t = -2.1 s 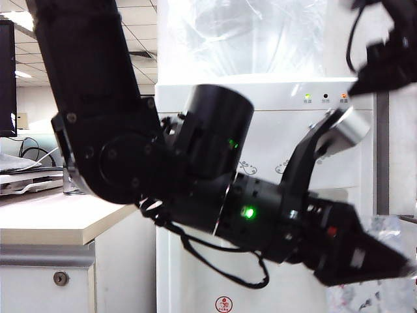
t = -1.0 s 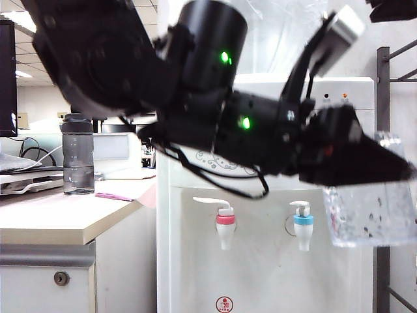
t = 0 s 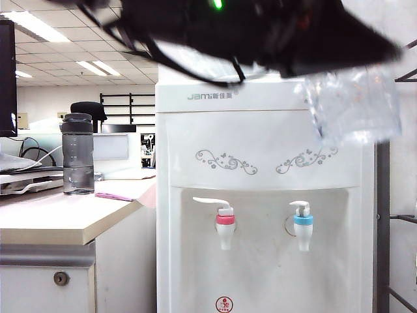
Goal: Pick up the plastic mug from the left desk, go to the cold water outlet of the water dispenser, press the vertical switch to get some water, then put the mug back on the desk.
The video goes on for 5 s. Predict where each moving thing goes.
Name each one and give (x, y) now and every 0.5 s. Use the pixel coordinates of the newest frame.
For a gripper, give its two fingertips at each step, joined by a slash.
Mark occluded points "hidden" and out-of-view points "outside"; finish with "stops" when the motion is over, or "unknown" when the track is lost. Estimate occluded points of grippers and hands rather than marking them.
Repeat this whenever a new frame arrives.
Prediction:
clear plastic mug: (349, 88) (316, 47) (260, 19) (191, 21) (139, 32) (101, 48) (83, 71) (94, 103) (92, 129) (65, 149) (57, 168)
robot's left gripper: (390, 49)/(392, 48) outside outside outside (161, 4)/(162, 4) (118, 20)/(118, 20) (109, 63)/(109, 63) (118, 106)/(118, 106) (112, 122)/(112, 122) (73, 128)/(74, 129) (73, 160)/(74, 160)

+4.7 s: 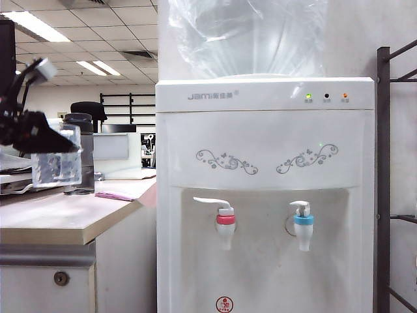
clear plastic mug: (56, 155) (58, 175) (58, 184) stops
robot's left gripper: (72, 148)/(73, 148) (74, 171)/(74, 171) (73, 182)/(76, 183) (70, 187)/(77, 188) (60, 187)/(67, 188) (41, 117)/(41, 117) outside outside outside stops

